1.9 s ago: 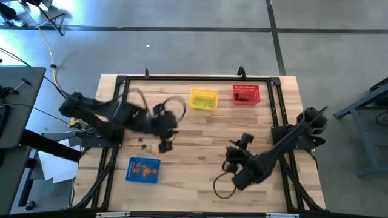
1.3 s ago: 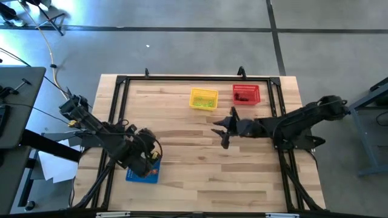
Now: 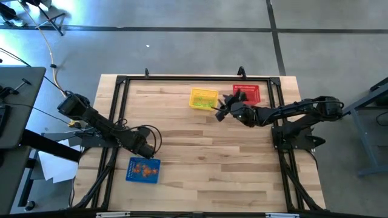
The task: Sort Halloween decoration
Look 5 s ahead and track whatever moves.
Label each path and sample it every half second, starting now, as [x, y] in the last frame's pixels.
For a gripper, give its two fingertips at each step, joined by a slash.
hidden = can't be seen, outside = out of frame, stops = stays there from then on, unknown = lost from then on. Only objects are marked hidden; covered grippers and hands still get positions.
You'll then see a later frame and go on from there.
robot's left gripper: [139, 139]/[141, 141] [141, 138]/[143, 140] [141, 135]/[143, 137] [142, 135]/[145, 138] [139, 136]/[143, 139] [139, 137]/[143, 138] [142, 138]/[143, 138] [149, 135]/[149, 135] [171, 124]/[171, 124] [191, 113]/[191, 113] [195, 114]/[195, 114]

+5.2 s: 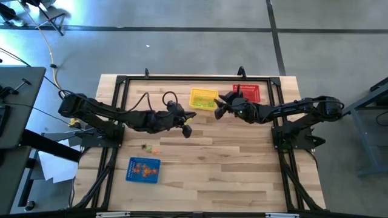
robot's left gripper: [196, 113]/[196, 113] [197, 111]/[197, 111] [196, 110]/[196, 110] [195, 108]/[195, 108] [196, 114]/[196, 114] [196, 118]/[196, 118] [196, 118]/[196, 118] [196, 119]/[197, 121] [195, 118]/[198, 122] [195, 120]/[198, 125] [194, 121]/[196, 126]
robot's right gripper: [214, 99]/[218, 96] [211, 102]/[215, 99] [210, 104]/[215, 101] [195, 119]/[199, 114] [192, 120]/[195, 115] [191, 123]/[194, 117] [191, 123]/[192, 121] [191, 123]/[191, 123] [192, 123]/[192, 123] [200, 111]/[200, 111] [242, 98]/[242, 98]

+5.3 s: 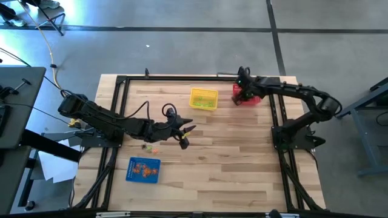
black spider decoration: [144, 147] [144, 147] [144, 147] hidden hidden hidden hidden hidden hidden [190, 130] [193, 136]
robot's left gripper: [194, 121]/[196, 126] [193, 122]/[195, 127] [185, 131]/[187, 136] [147, 143]/[150, 147] [140, 145]/[143, 149] [141, 143]/[144, 146] [140, 142]/[143, 145] [143, 141]/[144, 141] [161, 134]/[161, 134] [188, 129]/[188, 129] [191, 136]/[191, 136]
robot's right gripper: [242, 95]/[242, 95] [243, 94]/[245, 93] [238, 99]/[242, 96] [219, 121]/[222, 116] [218, 124]/[221, 118] [218, 117]/[221, 112] [217, 117]/[220, 112] [217, 117]/[220, 111] [213, 116]/[216, 111] [198, 129]/[199, 122] [197, 136]/[197, 128]

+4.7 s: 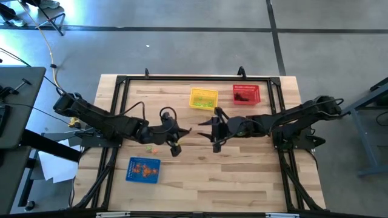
black spider decoration: [190, 130] [195, 140] [196, 141] [194, 144] [195, 141] [194, 142] [193, 141] hidden hidden hidden hidden
robot's left gripper: [189, 132]/[189, 132] [194, 142]/[194, 142] [195, 141]/[195, 141] [193, 145]/[193, 145] [193, 143]/[193, 143] [194, 143]/[194, 143] [194, 143]/[194, 143] [192, 141]/[192, 143] [191, 142]/[191, 147] [189, 145]/[190, 150] [184, 145]/[184, 149]
robot's right gripper: [198, 132]/[198, 125] [197, 138]/[196, 131] [197, 142]/[196, 135] [198, 137]/[198, 130] [199, 146]/[197, 138] [194, 150]/[193, 142] [192, 142]/[192, 142] [200, 120]/[200, 120] [234, 94]/[234, 94] [248, 92]/[248, 92] [241, 94]/[245, 92]

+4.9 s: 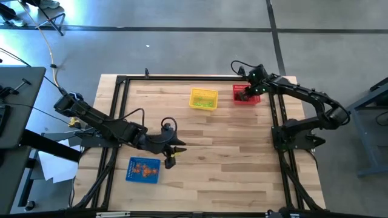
robot's left gripper: [186, 145]/[187, 149] [158, 145]/[160, 148] [152, 147]/[154, 150] [153, 151]/[155, 154] [155, 148]/[156, 151] [156, 147]/[157, 150] [163, 148]/[164, 151] [158, 144]/[158, 148] [157, 143]/[158, 146] [158, 144]/[158, 144] [171, 145]/[171, 146]
robot's right gripper: [245, 92]/[249, 90] [226, 111]/[227, 108] [220, 118]/[222, 114] stops

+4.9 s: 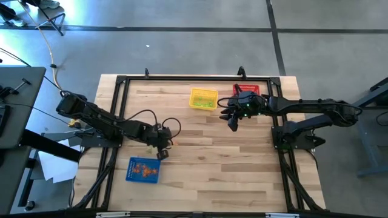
orange pumpkin decoration: [175, 143] [175, 143] [176, 142] [176, 142] [176, 142] [175, 140] [173, 137] hidden hidden hidden [146, 171]
robot's left gripper: [169, 144]/[169, 145] [174, 142]/[174, 147] [176, 137]/[177, 144] [173, 141]/[175, 147] [171, 142]/[171, 142] [172, 143]/[172, 143] [176, 138]/[176, 138] [171, 160]/[171, 160] [145, 172]/[145, 172] [142, 170]/[142, 170] [142, 168]/[142, 168]

